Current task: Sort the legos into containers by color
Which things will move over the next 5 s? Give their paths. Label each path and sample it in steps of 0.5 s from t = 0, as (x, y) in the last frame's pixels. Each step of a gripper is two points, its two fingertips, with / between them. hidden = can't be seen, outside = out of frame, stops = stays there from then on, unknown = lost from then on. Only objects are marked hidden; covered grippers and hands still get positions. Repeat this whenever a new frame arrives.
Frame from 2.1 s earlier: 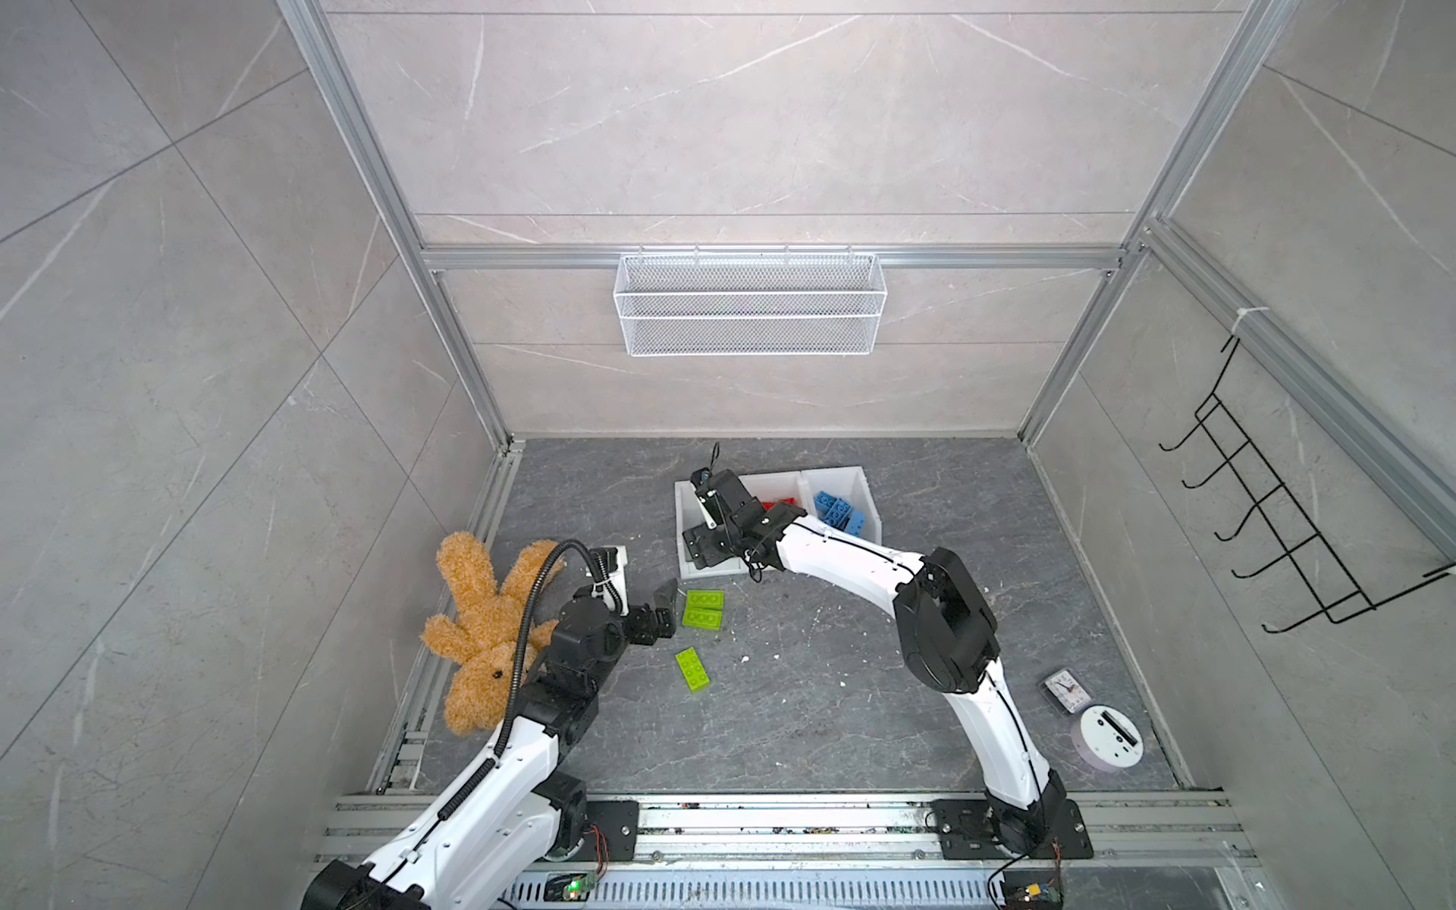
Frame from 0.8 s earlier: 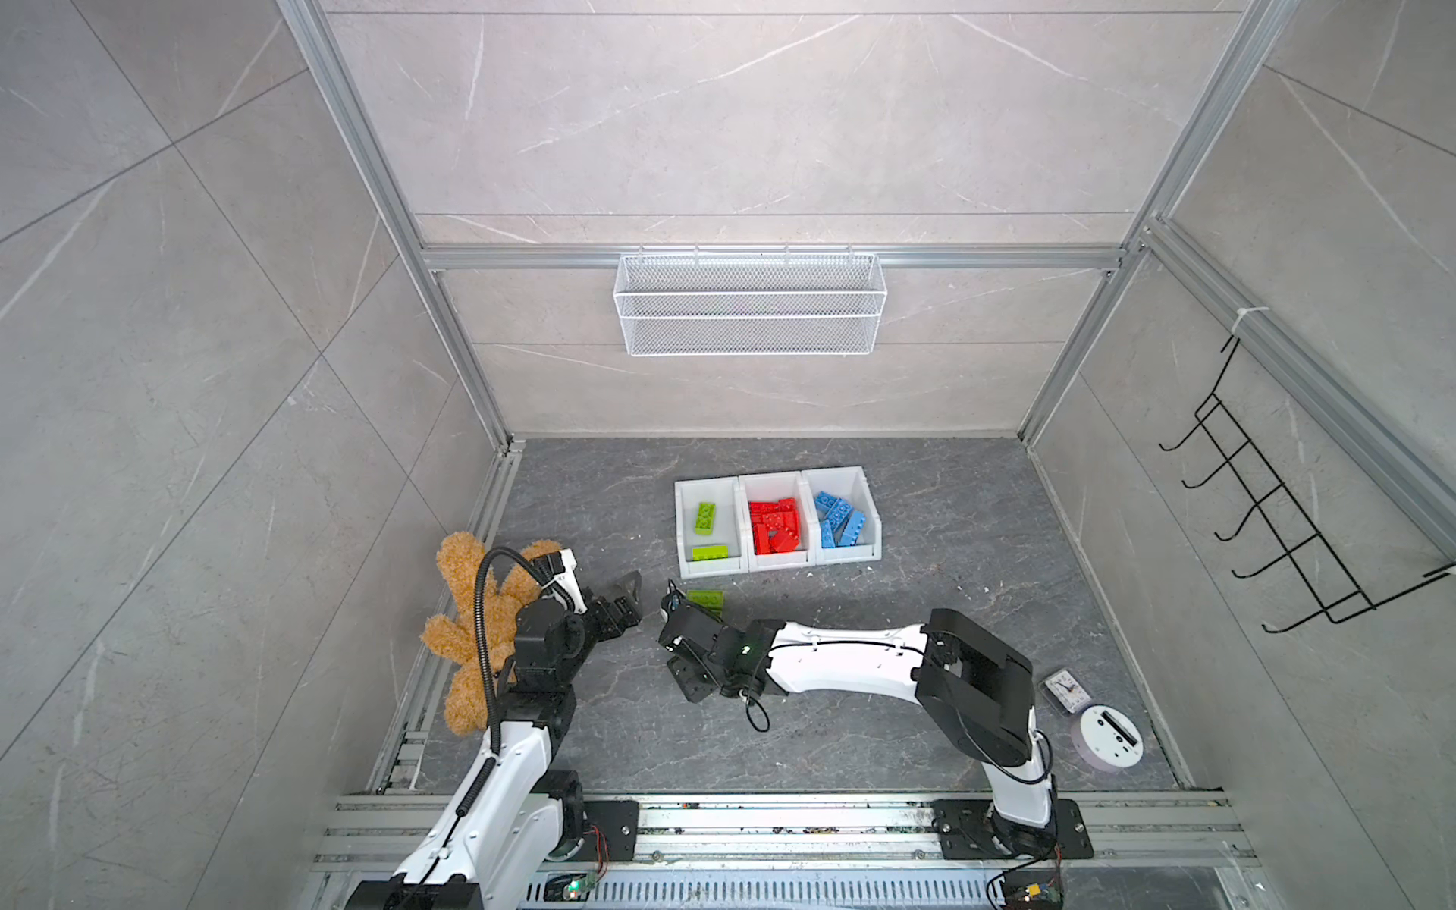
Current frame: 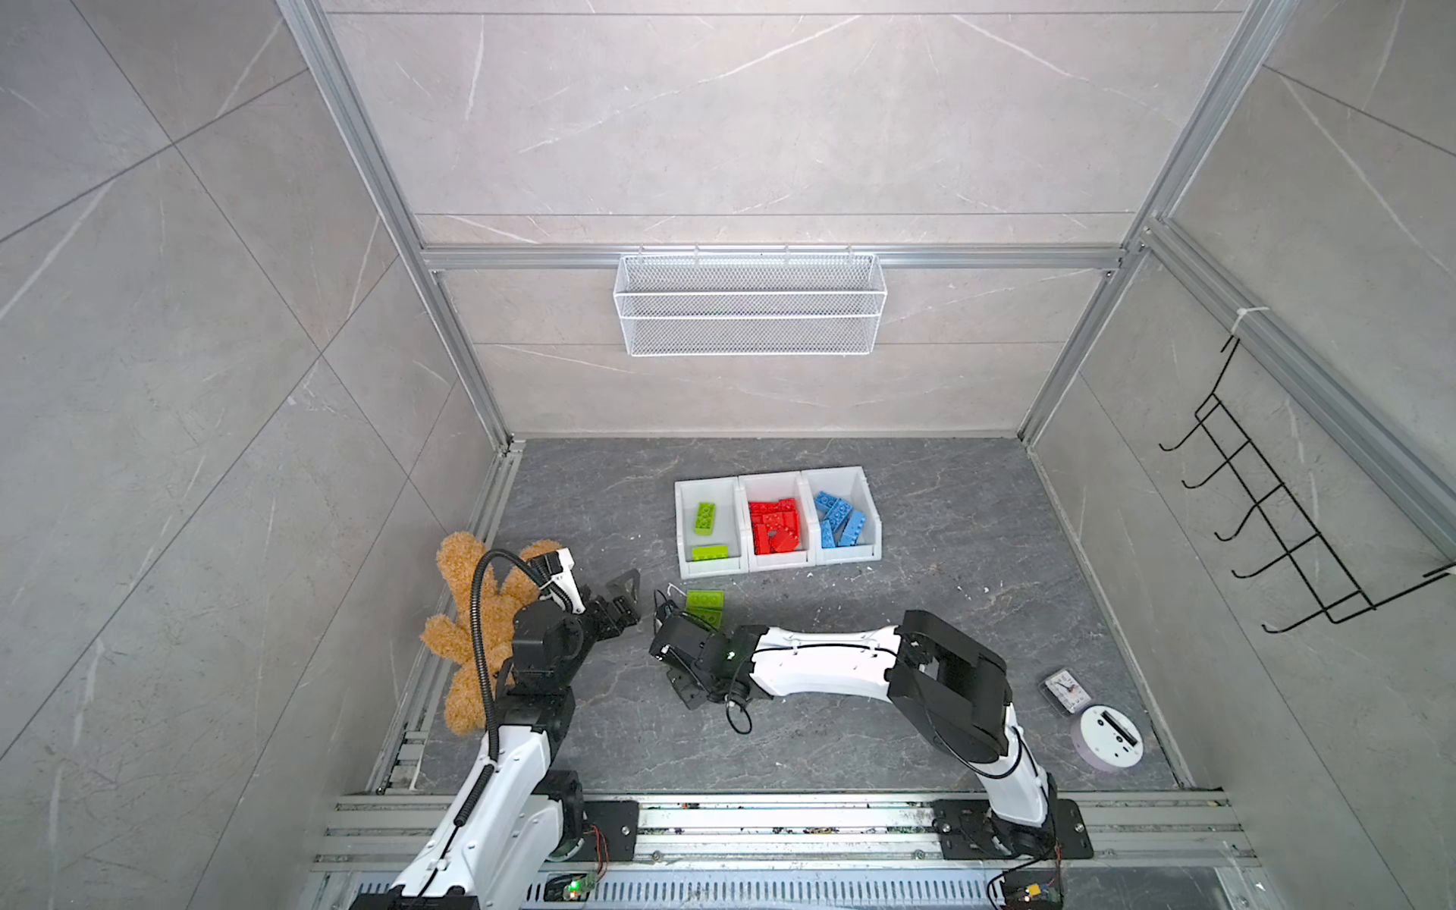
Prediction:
green lego brick: (703, 619) hidden (703, 619) (703, 619) (703, 619) (703, 619) (701, 615) hidden (671, 628) stops
right gripper: (676, 671)/(692, 694) (680, 660)/(694, 682) (689, 559)/(699, 585) (690, 534)/(699, 560) (688, 536)/(698, 561) (691, 588)/(705, 615) (690, 624)/(706, 651) (678, 621)/(694, 648) (660, 651)/(680, 673) (662, 644)/(680, 669) (664, 638)/(680, 664)

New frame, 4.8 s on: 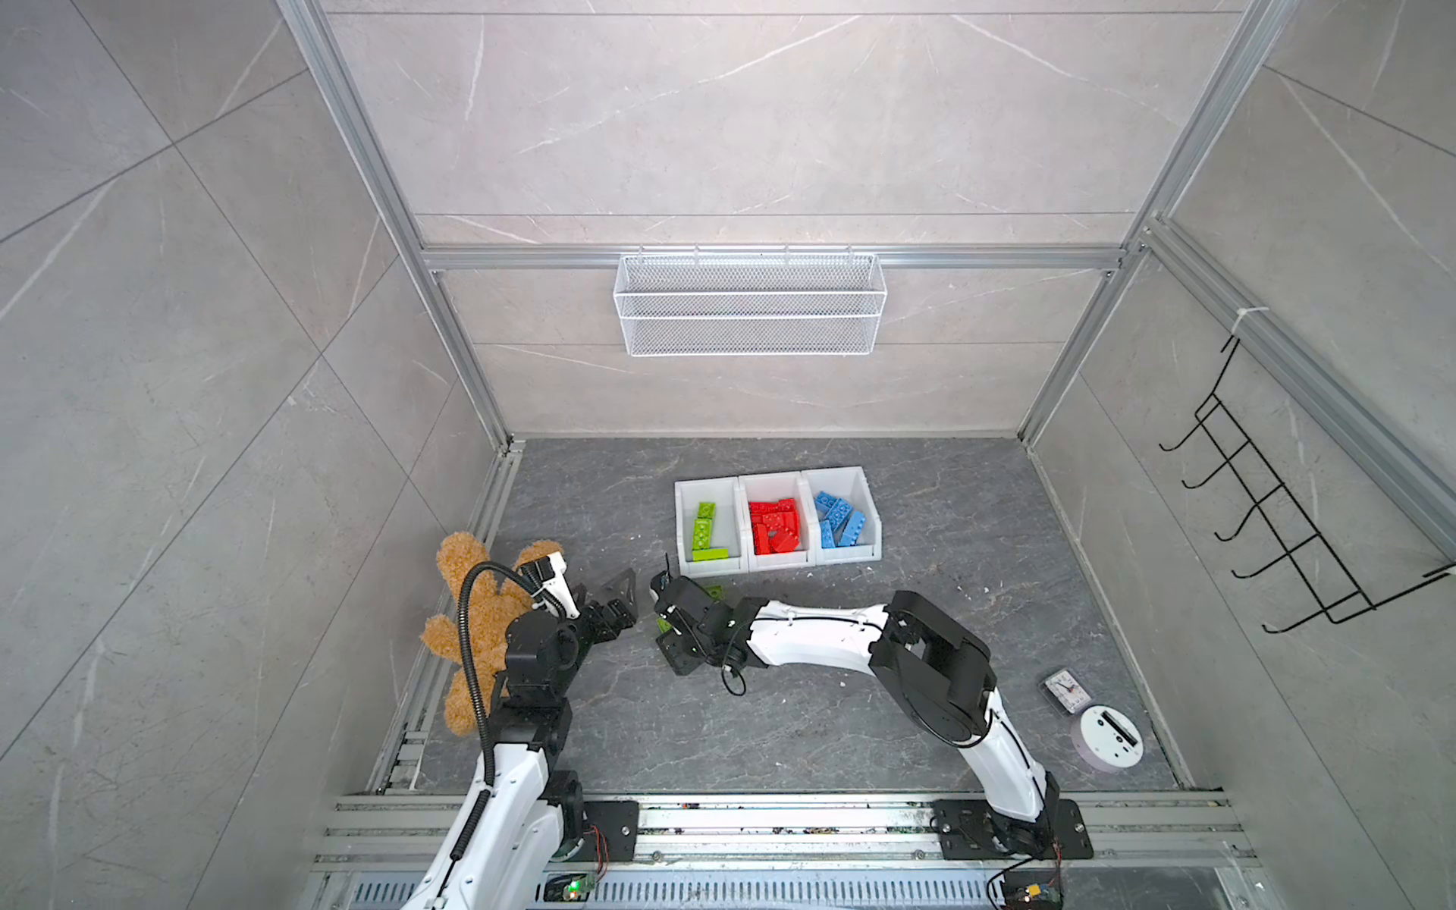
green lego brick: (669, 628) (678, 617) (689, 594) (700, 537) (698, 515) (698, 523) (695, 533) stops
right gripper: (660, 642)/(676, 667) (672, 631)/(687, 659) (685, 609)/(701, 639) (697, 552)/(710, 581) (694, 527)/(703, 553) (690, 533)/(701, 560) (708, 573)/(723, 597) (701, 606)/(723, 629) (687, 605)/(708, 627) (682, 603)/(703, 624) (680, 621)/(702, 642)

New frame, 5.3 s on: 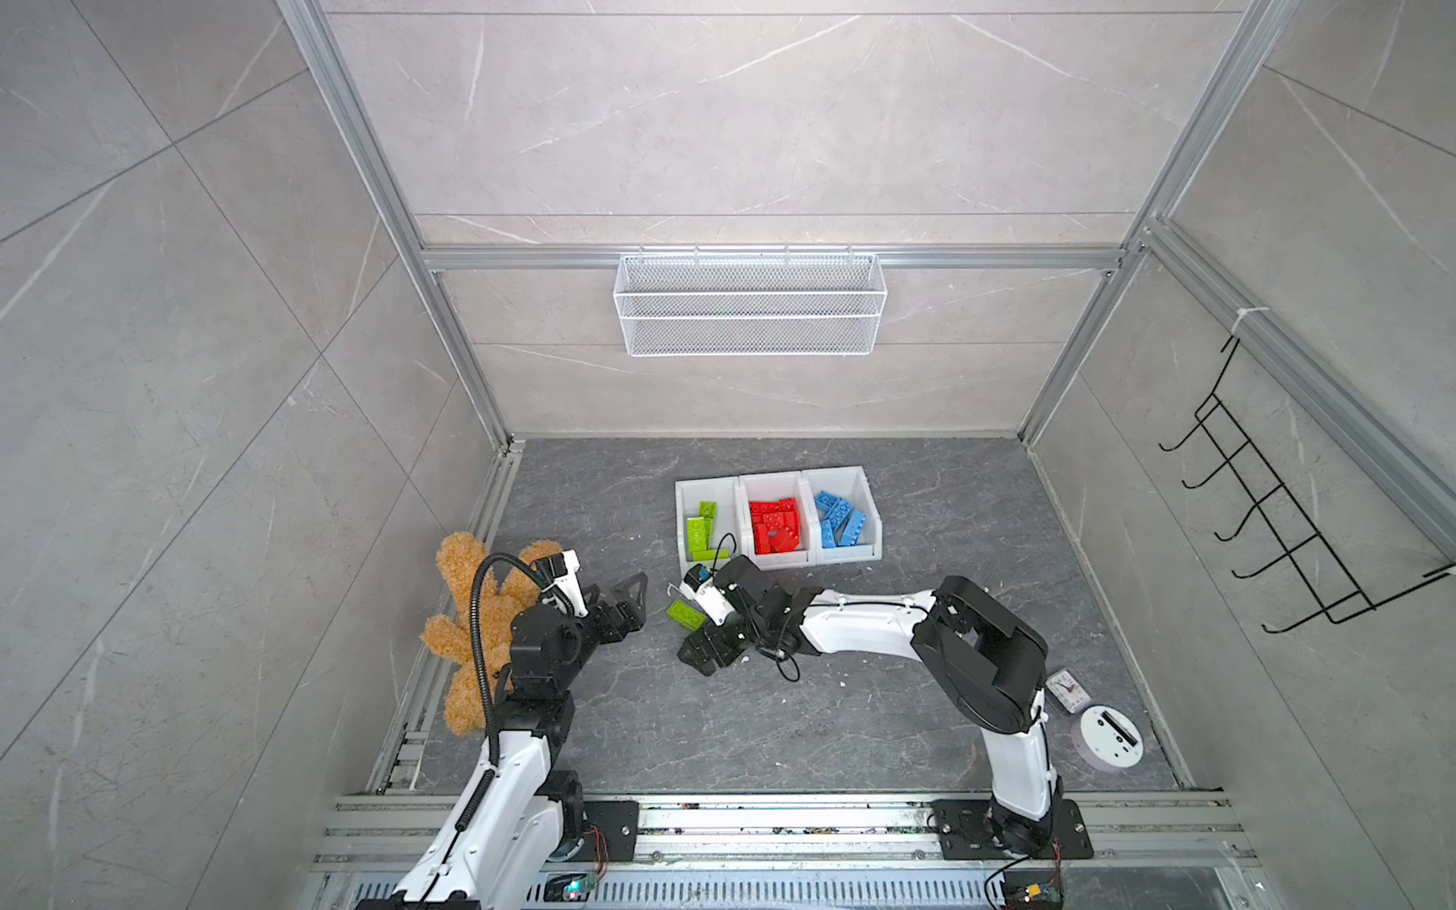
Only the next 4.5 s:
green lego brick: (685, 614) (683, 611) (683, 607) (684, 607) (691, 607) (714, 557) (712, 541) stops
left gripper: (644, 576)/(644, 619) (638, 573)/(639, 617) (635, 571)/(637, 617) (635, 573)/(637, 617) (635, 573)/(637, 617) (637, 573)/(639, 617) (639, 576)/(639, 619) (642, 578)/(642, 619) (617, 575)/(624, 613) (603, 573)/(614, 610)
right gripper: (680, 648)/(703, 669) (681, 627)/(699, 654) (675, 621)/(693, 648) (682, 621)/(698, 647) (688, 621)/(706, 650) (712, 573)/(728, 601) (710, 526)/(721, 548) (703, 526)/(717, 551) (838, 535)/(839, 568) (919, 541)/(912, 578)

